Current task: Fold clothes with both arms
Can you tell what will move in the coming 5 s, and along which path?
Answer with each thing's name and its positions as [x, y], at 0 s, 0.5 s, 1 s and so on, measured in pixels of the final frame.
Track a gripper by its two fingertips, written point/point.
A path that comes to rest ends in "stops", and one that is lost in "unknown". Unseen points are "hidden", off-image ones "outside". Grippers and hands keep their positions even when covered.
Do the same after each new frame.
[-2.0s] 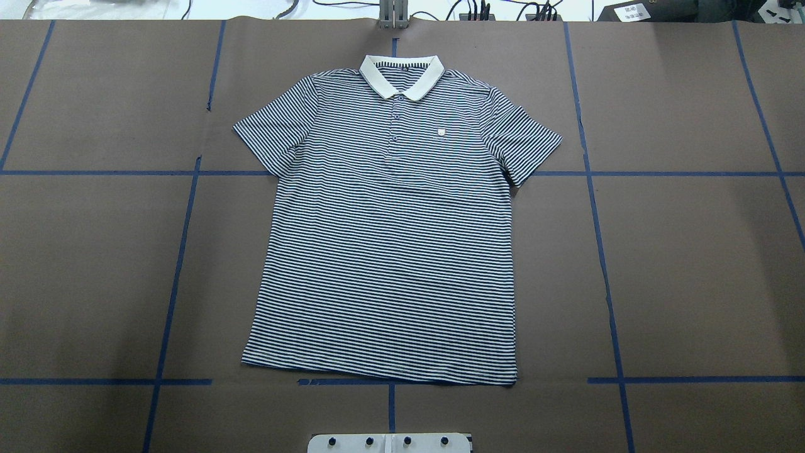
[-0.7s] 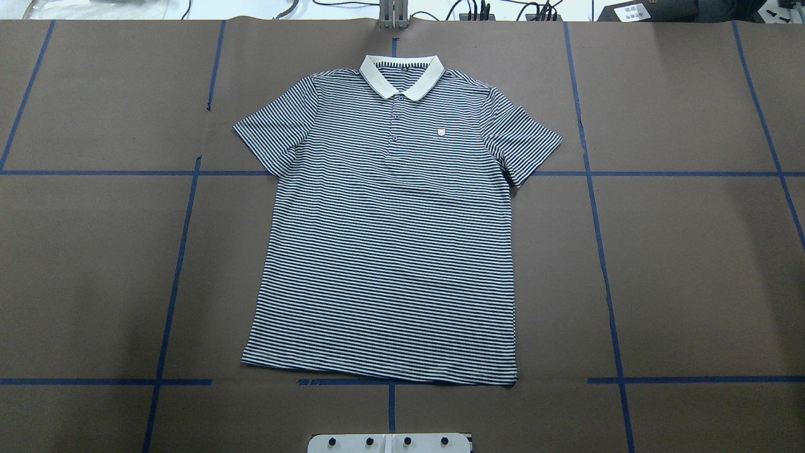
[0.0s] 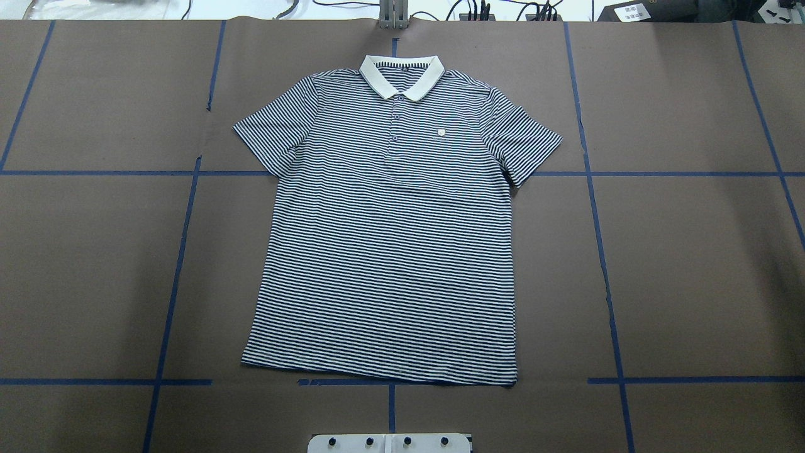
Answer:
robot's right gripper: [802, 70]/outside [637, 47]/[679, 50] [557, 91]/[589, 94] [539, 122]/[568, 124] [544, 129]/[570, 131] [544, 134]/[570, 136] [548, 138]/[569, 139] [553, 138]/[555, 138] [541, 123]/[542, 123] [479, 115]/[479, 115] [448, 108]/[448, 108]

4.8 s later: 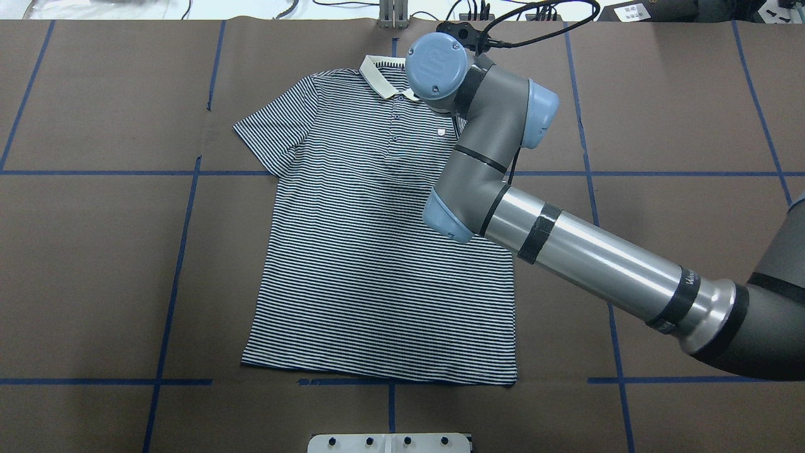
robot's left gripper: outside outside outside [8, 62]/[47, 74] [120, 80]/[155, 85] [198, 107]/[226, 107] [218, 118]/[243, 118] [226, 123]/[251, 123] [228, 125]/[252, 125] [230, 127]/[253, 127] [234, 128]/[250, 128]
robot's right gripper: [453, 108]/[453, 108] [438, 113]/[440, 114] [426, 99]/[458, 106] [520, 64]/[567, 65] [645, 70]/[688, 66] [670, 84]/[711, 81] stops

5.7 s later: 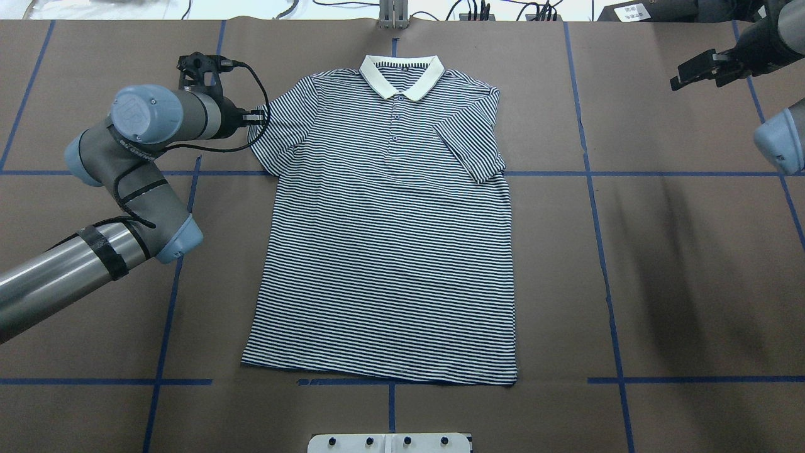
robot's left gripper: [255, 120]/[256, 120] [303, 118]/[304, 118] [348, 129]/[349, 129] [337, 134]/[362, 133] [289, 151]/[333, 154] [253, 205]/[298, 209] [253, 297]/[293, 296] [243, 337]/[273, 335] [240, 348]/[269, 347] [249, 349]/[265, 349] [259, 348]/[260, 348]
robot's right gripper: [672, 86]/[714, 82] [673, 86]/[715, 82] [673, 85]/[715, 81] [670, 78]/[713, 75] [611, 99]/[655, 105] [552, 231]/[598, 240] [516, 309]/[557, 322] [500, 317]/[542, 330] stops

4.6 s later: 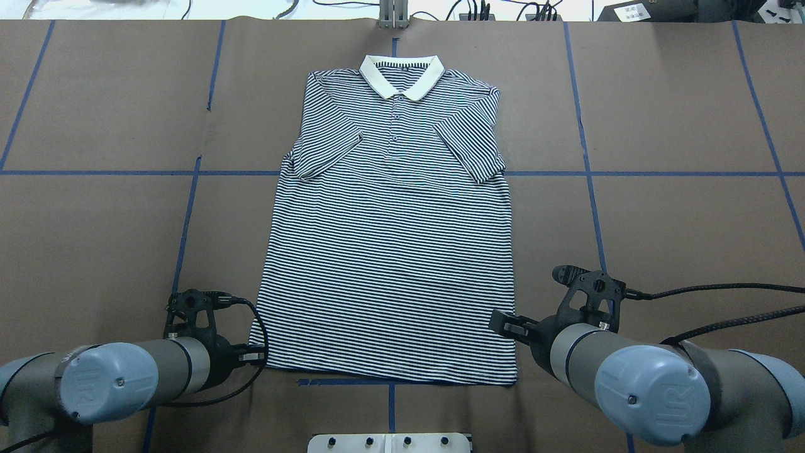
striped polo shirt: [390, 230] [390, 230] [390, 230] [390, 230] [390, 230] [390, 230] [391, 235] [395, 250] [397, 252] [396, 198] [396, 190]
robot's left gripper: [250, 349]/[264, 349] [259, 348]/[260, 348] [260, 344]/[260, 344] [258, 336]/[259, 336] [259, 333]/[260, 333] [259, 332]/[260, 332] [260, 331]/[260, 331] [234, 358]/[235, 358] [235, 282]/[236, 282] [249, 161]/[250, 161] [267, 118]/[268, 118]
robot's right gripper: [500, 317]/[543, 331] [501, 323]/[542, 335] [503, 337]/[535, 346] [499, 350]/[525, 356] [497, 357]/[522, 363] [502, 361]/[510, 363] [507, 359]/[508, 359] [546, 359]/[547, 359] [555, 303]/[556, 303] [545, 171]/[545, 171] [525, 132]/[525, 132]

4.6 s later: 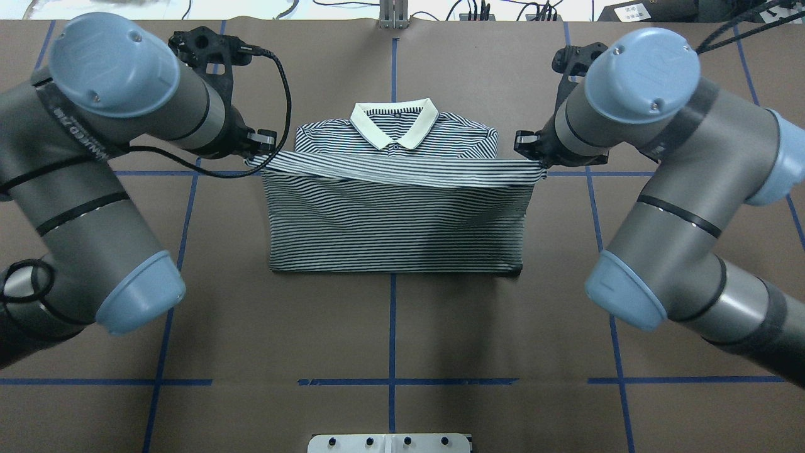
robot's left gripper: [250, 154]/[251, 154] [270, 116]/[270, 116] [280, 114]/[280, 114] [277, 124]/[279, 124] [259, 131]/[280, 136] [223, 175]/[267, 186] [251, 231]/[280, 234] [256, 244]/[281, 245] [267, 240]/[289, 240] stops
robot's right gripper: [543, 164]/[544, 164] [523, 131]/[523, 131] [511, 123]/[512, 123] [513, 128]/[513, 128] [502, 118]/[532, 120] [521, 110]/[566, 110] [526, 111]/[570, 111] stops

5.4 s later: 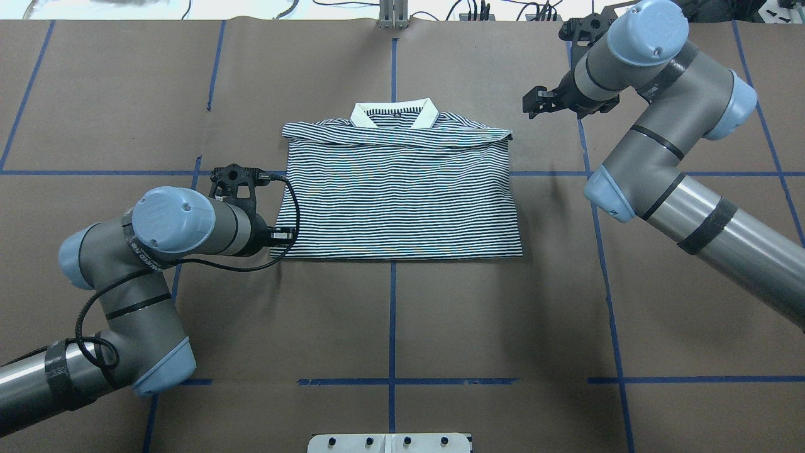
striped polo shirt: [396, 186] [396, 186] [396, 185] [360, 177] [333, 161] [323, 154] stops
robot's left gripper: [272, 240]/[287, 241] [282, 246]/[282, 246] [273, 234]/[273, 234] [226, 157]/[227, 157] [218, 91]/[219, 91] [203, 75]/[221, 82] [188, 60]/[230, 78] [189, 59]/[231, 77] [191, 64]/[231, 81] stops
robot's right gripper: [531, 114]/[575, 115] [531, 115]/[575, 115] [530, 115]/[575, 115] [530, 115]/[575, 115] [531, 114]/[575, 114] [523, 113]/[567, 115] [447, 93]/[484, 108] [405, 102]/[434, 119] [402, 116]/[428, 131] [401, 125]/[425, 139] [408, 126]/[412, 128]

